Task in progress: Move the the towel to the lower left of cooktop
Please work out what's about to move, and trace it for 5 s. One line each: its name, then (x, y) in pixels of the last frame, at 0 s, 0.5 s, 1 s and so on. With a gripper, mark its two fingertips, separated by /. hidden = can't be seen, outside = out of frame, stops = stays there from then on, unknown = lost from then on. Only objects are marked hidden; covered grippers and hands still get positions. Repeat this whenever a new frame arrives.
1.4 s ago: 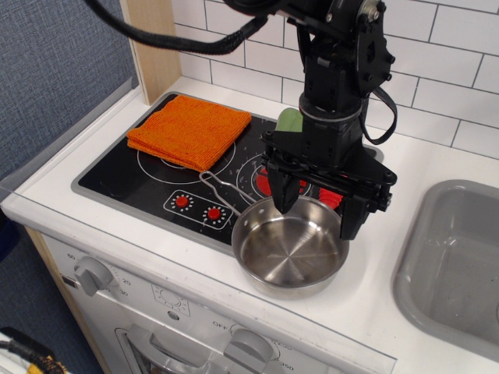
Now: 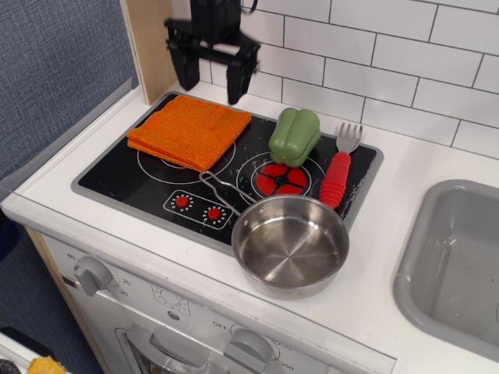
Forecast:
orange folded towel: (189, 132) (190, 131) (190, 131) (184, 135) (146, 157) (98, 181) (85, 192) (83, 191) (93, 186) (109, 178) (114, 174)
black robot gripper: (188, 89)/(233, 104) (184, 100)/(226, 116) (180, 111)/(218, 128) (169, 124)/(205, 141) (128, 146)/(162, 165) (78, 173)/(112, 194) (59, 192)/(94, 216) (44, 197)/(80, 220) (53, 182)/(93, 202) (78, 157)/(117, 177) (88, 149)/(128, 171)

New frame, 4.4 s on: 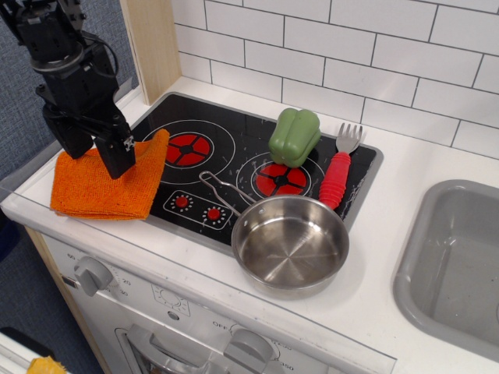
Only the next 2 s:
orange folded towel: (108, 178) (113, 175) (127, 166) stops
black robot gripper: (76, 158)/(115, 178) (86, 150)/(126, 173) (99, 142)/(138, 165) (104, 139)/(143, 161) (104, 139)/(143, 161)

